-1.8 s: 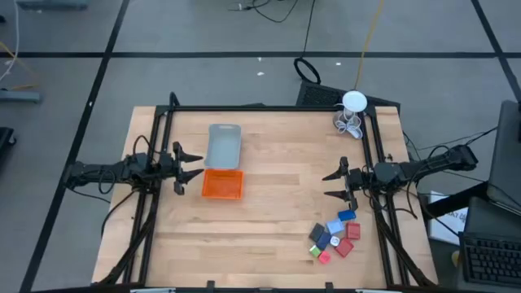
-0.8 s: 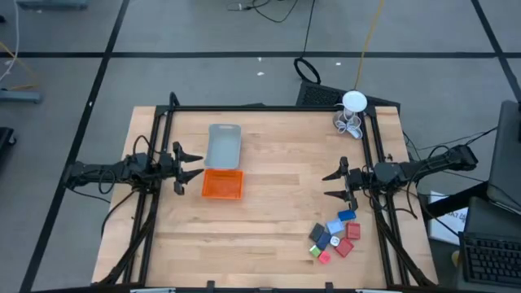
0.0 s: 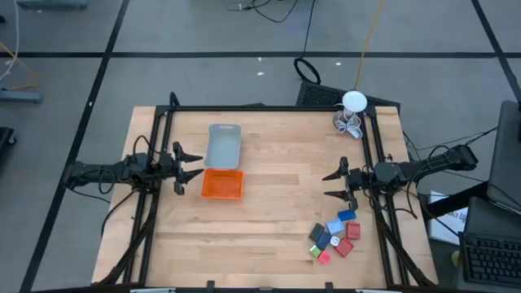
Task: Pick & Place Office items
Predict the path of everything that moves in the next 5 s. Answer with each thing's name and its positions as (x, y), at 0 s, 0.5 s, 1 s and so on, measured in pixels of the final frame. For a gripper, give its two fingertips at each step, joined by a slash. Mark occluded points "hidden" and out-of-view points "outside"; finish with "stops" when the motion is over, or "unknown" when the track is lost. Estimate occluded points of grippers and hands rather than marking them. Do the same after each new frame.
robot's right gripper: (323, 194)/(321, 183) (323, 194)/(321, 183) (323, 194)/(321, 183) (323, 194)/(321, 183) (323, 194)/(321, 183) (325, 191)/(322, 181) (325, 177)/(324, 167) (328, 177)/(326, 168) (343, 219)/(329, 204) (328, 226)/(325, 209) (359, 238)/(362, 225)

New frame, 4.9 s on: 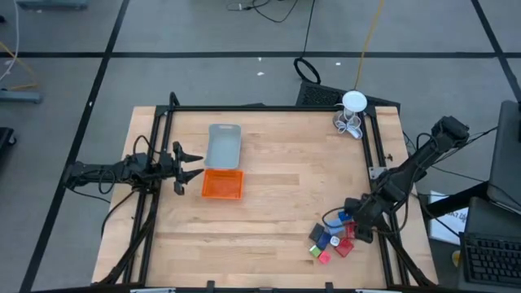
bright blue eraser: (347, 215) (347, 215) (346, 215) (345, 213) hidden (347, 210) (347, 210) (347, 210) (345, 210) (327, 211) (304, 212)
red box with rim: (353, 231) (352, 231) (348, 231) (339, 236) stops
plain red box: (344, 247) (344, 247) (343, 250) (343, 260) stops
robot's right gripper: (357, 237)/(360, 223) (361, 235)/(365, 222) (358, 235)/(362, 222) (342, 241)/(341, 228) (340, 224)/(339, 209) (348, 216)/(349, 201) (349, 212)/(350, 197) (349, 209)/(349, 201) (347, 212)/(348, 204) (329, 213)/(328, 204) (314, 205)/(314, 200)

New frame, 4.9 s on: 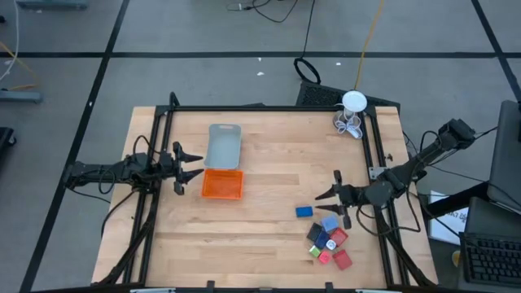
bright blue eraser: (304, 212) (304, 212) (304, 212) (304, 212) (302, 199) (298, 181) (297, 174) (297, 174) (296, 175) stops
robot's left gripper: (203, 159)/(204, 170) (200, 155)/(201, 166) (200, 154)/(200, 165) (192, 147)/(191, 158) (201, 153)/(198, 160) (218, 160)/(218, 166) (259, 170)/(264, 177) (275, 166)/(280, 174) (270, 170)/(278, 176) (279, 169)/(286, 173) (280, 171)/(287, 175)
robot's right gripper: (315, 206)/(314, 200) (306, 205)/(305, 197) (307, 220)/(305, 203) (306, 216)/(305, 204) (301, 204)/(301, 197) (296, 182)/(298, 174) (296, 177)/(297, 169) (295, 178)/(297, 170) (294, 178)/(296, 170) (294, 182)/(295, 174) (293, 182)/(295, 174)

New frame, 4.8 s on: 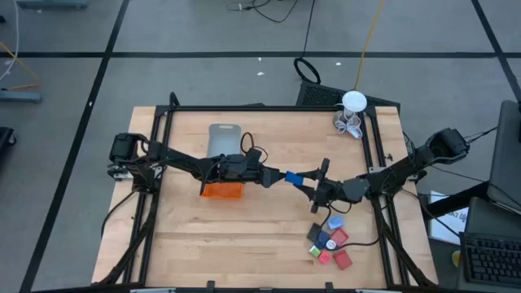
bright blue eraser: (295, 178) (295, 178) (295, 178) (295, 178) (295, 179) (287, 177) (266, 177) (240, 184) (230, 184) (228, 188) (227, 192)
robot's left gripper: (279, 171)/(286, 175) (287, 172)/(293, 176) (300, 175)/(304, 180) (301, 177)/(303, 181) (301, 179)/(302, 180) (297, 173)/(298, 175) (270, 175)/(270, 178) (247, 186)/(247, 189) (235, 182)/(236, 184) stops
robot's right gripper: (293, 183)/(295, 174) (293, 182)/(295, 174) (293, 182)/(295, 174) (293, 182)/(295, 174) (293, 182)/(296, 173) (296, 183)/(299, 173) (307, 180)/(310, 169) stops

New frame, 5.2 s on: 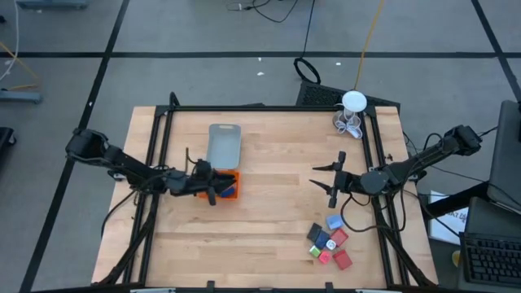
black eraser: (314, 232) (314, 232) (314, 232) (314, 232) (314, 232) (314, 232) (310, 226) (305, 220) (303, 216) (303, 211) (303, 211)
navy blue eraser: (322, 239) (322, 239) (322, 239) (322, 239) (322, 239) (322, 239) (316, 234) (311, 228) (309, 225) (309, 221) (312, 227)
robot's left gripper: (235, 177)/(236, 181) (214, 170)/(213, 176) (204, 171)/(204, 176) stops
robot's right gripper: (310, 179)/(312, 169) (314, 183)/(315, 173) (315, 185)/(316, 175) (315, 185)/(316, 175) (313, 216)/(310, 206) (316, 245)/(309, 231) (314, 238)/(308, 224) (302, 218)/(300, 203) (305, 221)/(304, 207) (306, 218)/(305, 203) (307, 223)/(305, 209)

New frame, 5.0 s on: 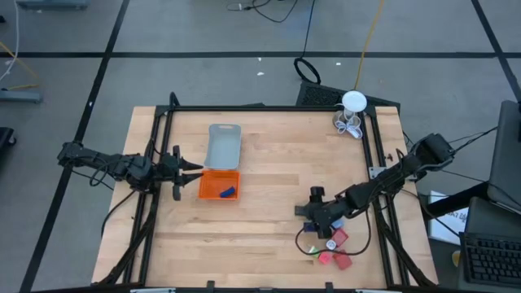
light blue box: (335, 221) (335, 221) (336, 221) (336, 221) (335, 221) (335, 221) (334, 220) (334, 220) (329, 215) (321, 208) (301, 190)
robot's right gripper: (307, 223)/(305, 209) (305, 219)/(303, 205) (307, 218)/(305, 204) (303, 220)/(302, 205) (308, 221)/(306, 207) (329, 228)/(324, 214) (333, 224)/(330, 210) (329, 220)/(328, 208) (327, 221)/(325, 210) (314, 214)/(313, 203) (294, 196)/(294, 185)

